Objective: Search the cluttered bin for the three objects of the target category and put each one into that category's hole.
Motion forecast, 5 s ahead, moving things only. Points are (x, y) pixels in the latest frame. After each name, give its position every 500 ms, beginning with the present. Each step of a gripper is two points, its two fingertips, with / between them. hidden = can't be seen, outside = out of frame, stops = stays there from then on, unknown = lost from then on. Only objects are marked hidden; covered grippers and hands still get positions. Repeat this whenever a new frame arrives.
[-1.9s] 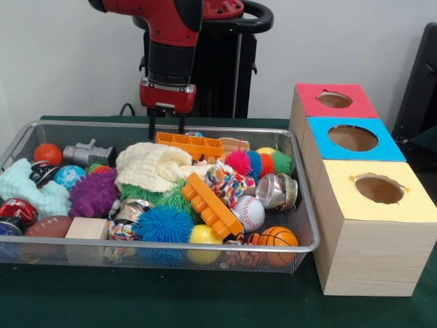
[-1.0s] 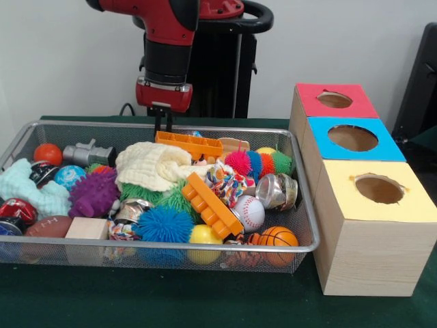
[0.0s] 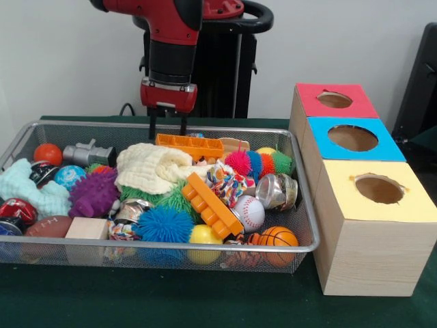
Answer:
orange toy brick: (189, 148) (193, 149) (195, 150) (199, 153) (205, 158) (206, 159) (206, 158) (205, 158) (186, 152) (174, 146) (173, 145)
cream cloth: (156, 168) (156, 168) (155, 167) (154, 167) (154, 167) (154, 166) (154, 166) (152, 165) (147, 166) stops
crumpled multicolored paper: (227, 183) (227, 185) (227, 186) (227, 187) (229, 187) (230, 187) (231, 187) (232, 187) (234, 188) stops
multicolored spiky caterpillar toy: (258, 164) (259, 165) (259, 166) (259, 167) (264, 170) stops
gripper: (172, 143)/(152, 140) (193, 148)/(173, 146) (196, 149)/(176, 146) (200, 151)/(179, 148) (219, 156)/(198, 152) (218, 155)/(198, 150) (216, 155)/(197, 149) (209, 152)/(192, 145) (170, 151)/(158, 142) (155, 132)/(145, 124) (204, 112)/(193, 103)

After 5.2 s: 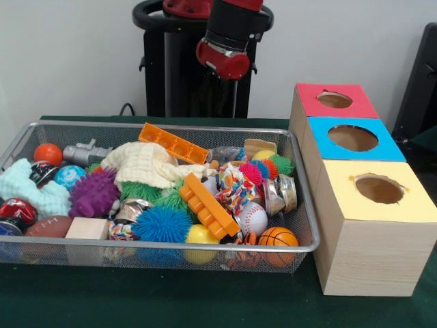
crumpled multicolored paper: (236, 189) (236, 189) (236, 189) (236, 189) (236, 189) (240, 197) (243, 205) (244, 207) (246, 209) (251, 212) (251, 212)
gripper: (213, 110)/(201, 101) (195, 108)/(184, 99) (195, 111)/(185, 101) (209, 132)/(199, 121) (218, 162)/(205, 151) (213, 180)/(200, 168) (212, 181)/(199, 169) (216, 181)/(202, 169) (210, 177)/(196, 165) (196, 156)/(184, 145) (188, 139)/(177, 129)

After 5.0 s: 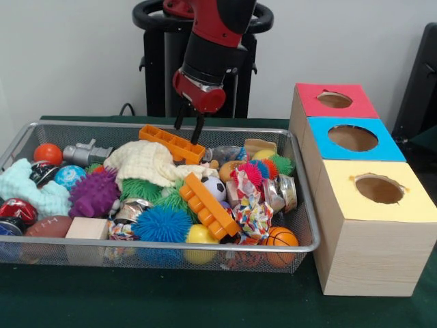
gripper: (188, 139)/(177, 129) (193, 131)/(182, 121) (205, 133)/(193, 122) (219, 137)/(207, 127) (217, 140)/(205, 129) (213, 143)/(202, 131) (218, 144)/(206, 132) (225, 141)/(213, 129) (226, 139)/(214, 127) (216, 140)/(203, 128) (211, 125)/(197, 113)

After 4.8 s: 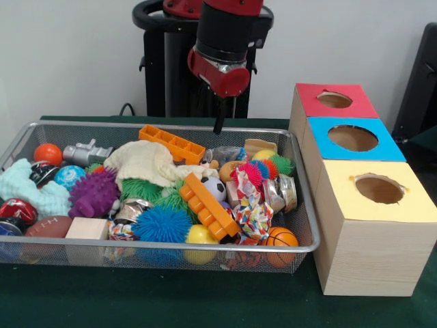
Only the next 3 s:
orange toy brick: (209, 206) (209, 206) (209, 206) (209, 206) (209, 206) (209, 206) (171, 202)
crumpled multicolored paper: (251, 212) (251, 212) (251, 212) (251, 212) (251, 212) (251, 212) (229, 225)
gripper: (210, 129)/(197, 117) (213, 129)/(197, 117) (217, 151)/(201, 138) (207, 171)/(193, 157) (203, 179)/(189, 165) (202, 186)/(188, 172) (170, 185)/(159, 172)

